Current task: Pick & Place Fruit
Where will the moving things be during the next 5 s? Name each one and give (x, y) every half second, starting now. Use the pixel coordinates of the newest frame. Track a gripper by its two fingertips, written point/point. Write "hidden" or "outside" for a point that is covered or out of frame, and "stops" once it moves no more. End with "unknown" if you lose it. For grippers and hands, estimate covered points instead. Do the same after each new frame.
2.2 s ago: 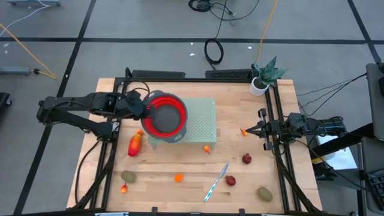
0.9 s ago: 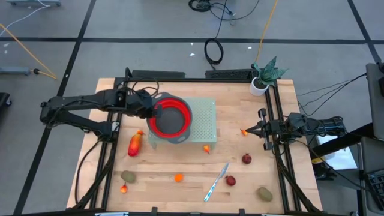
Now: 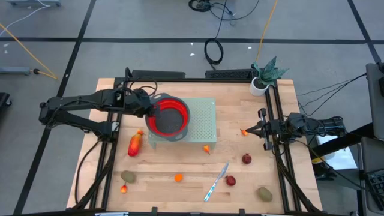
robot's left gripper: (151, 111)/(157, 111) (143, 106)/(149, 106) (139, 111)/(142, 112) (134, 123)/(134, 123) (123, 136)/(123, 136) (121, 142)/(121, 142) (124, 149)/(124, 149) (124, 161)/(124, 161) (123, 169)/(124, 169) (126, 158)/(127, 158) (121, 150)/(130, 151)

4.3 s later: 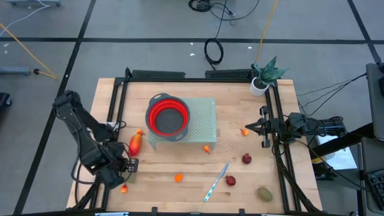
robot's left gripper: (125, 165)/(126, 165) (124, 150)/(129, 150) (120, 150)/(135, 151) (121, 148)/(136, 150) (123, 147)/(138, 148) (124, 144)/(139, 146) (124, 143)/(139, 145) (125, 142)/(139, 144) (126, 145)/(139, 147) (128, 147)/(136, 148) (123, 150)/(132, 150)

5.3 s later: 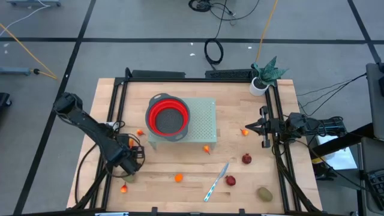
red-orange mango: (130, 148) (126, 152) (125, 165) (140, 175) (158, 173) (164, 169) (167, 167) (162, 151) (155, 136) (156, 137) (160, 135)
robot's left gripper: (121, 152)/(130, 151) (119, 159)/(130, 159) (117, 173)/(127, 174) (138, 179)/(145, 183) (162, 174)/(166, 181) (173, 164)/(175, 174) (174, 163)/(175, 175) (170, 147)/(172, 156) (162, 135)/(163, 136) (164, 136)/(168, 143) (162, 129)/(170, 139)

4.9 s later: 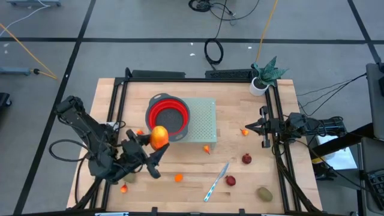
red-orange mango: (159, 139) (162, 120) (164, 107) (172, 105) (174, 106) (172, 107) (170, 109) (168, 110) (167, 113) (169, 117) (169, 118)
robot's left gripper: (162, 132)/(169, 142) (165, 112)/(174, 122) (163, 96)/(173, 105) (174, 97)/(181, 107) (176, 101)/(182, 110) (166, 101)/(173, 108) (164, 104)/(171, 110) (168, 112)/(174, 118) (163, 113)/(170, 118) (165, 116)/(172, 122) (165, 117)/(172, 123)

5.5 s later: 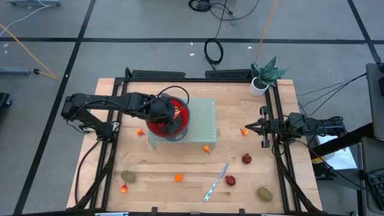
robot's left gripper: (165, 116)/(172, 123) (165, 116)/(174, 123) (167, 112)/(173, 117) (159, 127)/(162, 129) (158, 137)/(159, 138) (155, 149)/(155, 149) (143, 169)/(143, 169) (134, 177)/(134, 178) (127, 176)/(127, 177) (122, 175)/(122, 175) (118, 171)/(117, 174)

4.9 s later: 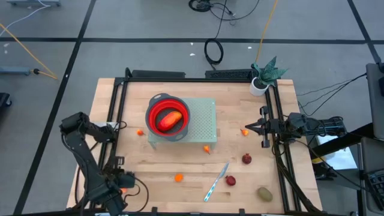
green-brown kiwi: (128, 176) (128, 176) (128, 176) (128, 176) (128, 176) (128, 176) (128, 176) (128, 176) (128, 175) (129, 168) (139, 166)
robot's left gripper: (118, 172)/(118, 174) (121, 170)/(119, 178) (127, 167)/(125, 179) (129, 169)/(127, 182) (128, 168)/(126, 180) (128, 168)/(125, 180) (127, 169)/(124, 180) (127, 167)/(122, 179) (126, 170)/(123, 176) (121, 157)/(118, 164) (134, 156)/(135, 163)

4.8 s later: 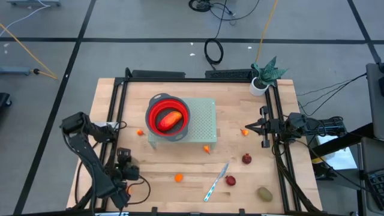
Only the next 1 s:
green-brown kiwi: (132, 164) (148, 170) (164, 177)
robot's left gripper: (128, 155)/(128, 163) (142, 161)/(145, 169) (162, 178)/(167, 183)

